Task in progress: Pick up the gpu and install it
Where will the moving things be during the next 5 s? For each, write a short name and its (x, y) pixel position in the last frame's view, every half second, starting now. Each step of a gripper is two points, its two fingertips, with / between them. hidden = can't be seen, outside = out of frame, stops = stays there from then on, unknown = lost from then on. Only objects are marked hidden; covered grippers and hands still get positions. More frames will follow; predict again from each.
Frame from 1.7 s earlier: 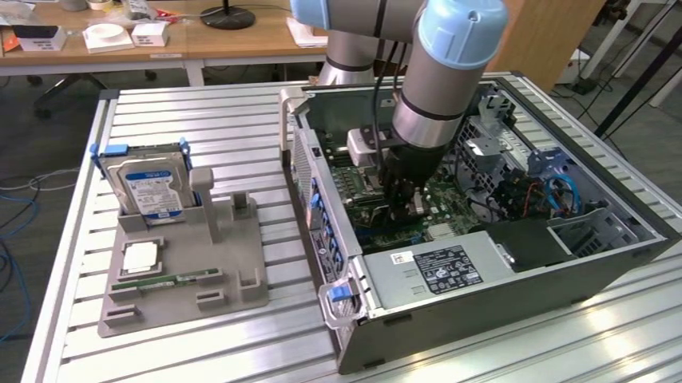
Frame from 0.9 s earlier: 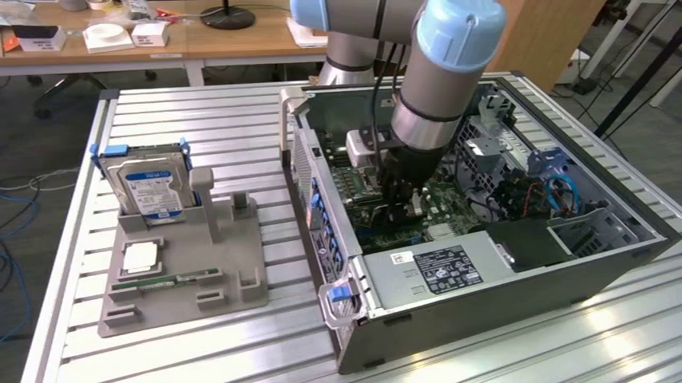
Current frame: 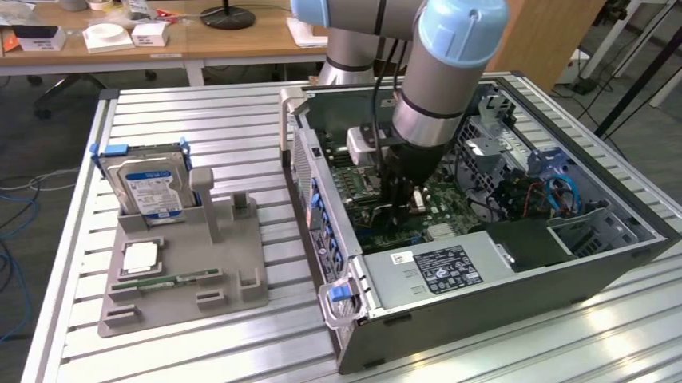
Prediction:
gripper: (383, 207)/(392, 228) (386, 198)/(395, 220) (386, 192)/(395, 213) (387, 196)/(392, 207) (389, 200)/(389, 202) (389, 201)/(389, 201) (389, 201)/(389, 201) (390, 202)/(390, 202) (390, 203)/(390, 203) stops

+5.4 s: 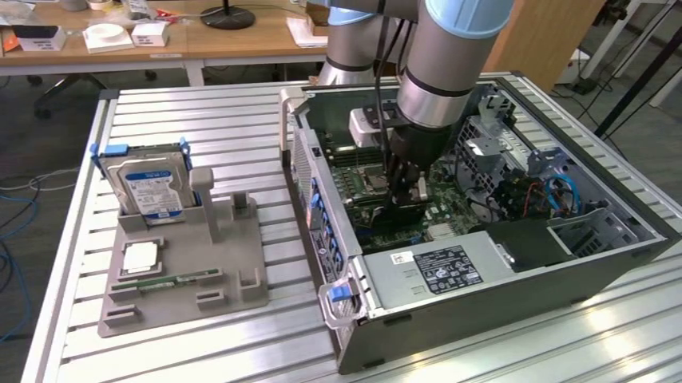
gripper: (390, 207)/(390, 208) (391, 202)/(391, 202) (384, 202)/(385, 202) (375, 203)/(375, 204) (367, 205)/(367, 205) (362, 206)/(362, 206) (357, 206)/(357, 207) (353, 206)/(353, 206) (352, 202)/(352, 203) (350, 202)/(350, 202) (346, 202)/(346, 202)

